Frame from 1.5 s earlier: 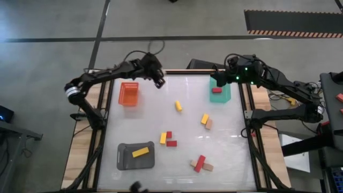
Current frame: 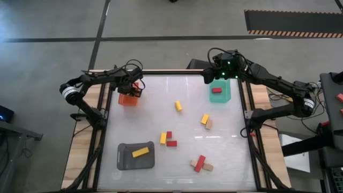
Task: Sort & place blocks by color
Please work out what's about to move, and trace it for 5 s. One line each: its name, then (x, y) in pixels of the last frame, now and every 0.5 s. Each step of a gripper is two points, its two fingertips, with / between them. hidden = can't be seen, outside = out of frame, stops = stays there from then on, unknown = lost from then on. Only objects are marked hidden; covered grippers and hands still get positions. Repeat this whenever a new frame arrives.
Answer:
yellow cylinder: (178, 106) (178, 106) (178, 106) (178, 106) (178, 106) (178, 106) (180, 106) (180, 104) (178, 99) (175, 93) (174, 90)
robot's left gripper: (126, 93)/(130, 94) (126, 93)/(132, 95) (141, 83)/(147, 86) (152, 88)/(154, 93) (150, 87)/(152, 91) (151, 87)/(153, 92) (151, 87)/(153, 92) (152, 87)/(154, 92) (153, 82)/(155, 86) (154, 76)/(154, 80) (165, 85)/(164, 90)
robot's right gripper: (199, 73)/(203, 71) (199, 75)/(202, 73) (196, 82)/(199, 82) (186, 94)/(191, 94) (179, 101)/(184, 100) (177, 106)/(182, 105) (177, 110)/(182, 108) (178, 107)/(181, 106) (180, 97)/(182, 95) (175, 92)/(176, 89) (173, 95)/(173, 91)

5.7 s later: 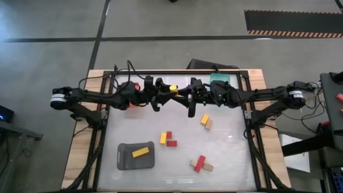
yellow cylinder: (174, 91) (174, 91) (164, 103) (153, 115) (149, 131) (145, 150) hidden hidden hidden hidden hidden
robot's left gripper: (178, 87)/(177, 92) (177, 88)/(177, 91) (176, 91)/(176, 94) (157, 110)/(158, 112) (143, 138)/(145, 142) (138, 153)/(139, 158) (141, 152)/(141, 157) (141, 155)/(141, 160) (143, 157)/(143, 162) (142, 156)/(143, 162) (141, 152)/(141, 158)
robot's right gripper: (173, 97)/(173, 93) (173, 97)/(174, 93) (176, 104)/(178, 97) (185, 103)/(187, 97) (185, 104)/(187, 97) (187, 105)/(189, 99) (188, 108)/(190, 102) (189, 109)/(191, 102) (189, 109)/(191, 103) (189, 110)/(191, 104) (189, 112)/(192, 108)

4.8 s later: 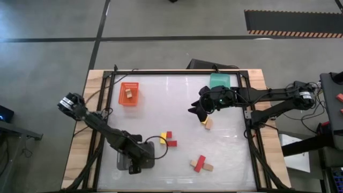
plain wooden block: (209, 124) (209, 124) (209, 124) (209, 124) (209, 124) (209, 124) (209, 124) hidden hidden hidden (185, 96)
robot's left gripper: (141, 156)/(141, 163) (146, 131)/(147, 137) (150, 100)/(152, 106) (149, 88)/(151, 94) (147, 84)/(150, 90) (147, 84)/(150, 90) (147, 84)/(150, 90) (149, 83)/(152, 88) (158, 89)/(160, 95) (171, 91)/(172, 96) (187, 90)/(187, 94)
robot's right gripper: (189, 110)/(192, 106) (189, 112)/(193, 110) (200, 118)/(206, 118) (208, 127)/(216, 126) (203, 128)/(210, 126) (206, 128)/(213, 126) (205, 128)/(211, 127) (207, 126)/(208, 126) (195, 108)/(196, 107) (183, 98)/(183, 97) (183, 99)/(183, 98)

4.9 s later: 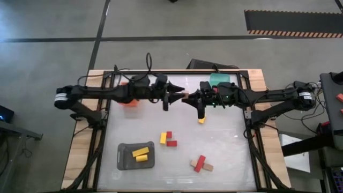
plain wooden block: (185, 96) (185, 96) (182, 96) (173, 95) (155, 91) (130, 85) (129, 88) stops
robot's left gripper: (184, 90)/(185, 94) (188, 90)/(189, 93) (188, 92)/(188, 93) (182, 91)/(183, 93) (155, 86)/(156, 87) (133, 81)/(134, 81) (131, 85)/(132, 85) (129, 85)/(132, 86) (131, 83)/(134, 84) (140, 82)/(143, 83) (143, 79)/(146, 81)
robot's right gripper: (183, 99)/(183, 98) (183, 99)/(183, 98) (183, 100)/(183, 97) (186, 102)/(187, 97) (190, 101)/(191, 96) (190, 101)/(191, 96) (190, 101)/(191, 97) (190, 101)/(191, 97) (188, 103)/(191, 99) (195, 113)/(199, 112) (202, 117)/(207, 116)

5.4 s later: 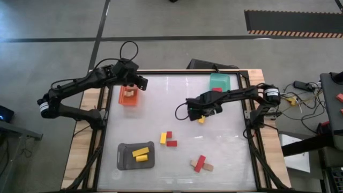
yellow rectangular block: (202, 118) (202, 118) (202, 119) (203, 120) (193, 119) (176, 118) (176, 121) stops
robot's left gripper: (143, 79)/(146, 81) (143, 79)/(145, 80) (143, 79)/(145, 80) (143, 79)/(145, 80) (144, 81)/(147, 82) (158, 88)/(159, 91) (162, 103)/(160, 107) (172, 110)/(170, 114) (175, 111)/(172, 117) (178, 117)/(174, 122) (176, 119)/(176, 119)
robot's right gripper: (200, 116)/(205, 115) (199, 118)/(206, 117) (198, 119)/(205, 118) (200, 121)/(203, 121) (188, 122)/(191, 120) (174, 119)/(175, 117) (176, 122)/(175, 120) stops

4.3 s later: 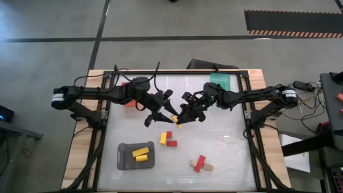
yellow rectangular block: (177, 122) (177, 122) (178, 122) (178, 122) (177, 122) (177, 122) (175, 124) (163, 128) (144, 138) (132, 149) (130, 153)
robot's left gripper: (177, 116)/(174, 122) (177, 119)/(175, 120) (176, 119)/(175, 119) (175, 116)/(171, 122) (178, 117)/(174, 124) (177, 121)/(176, 123) (177, 121)/(176, 122) (169, 123)/(168, 125) (144, 137)/(143, 139) (132, 149)/(132, 151) (129, 152)/(129, 154)

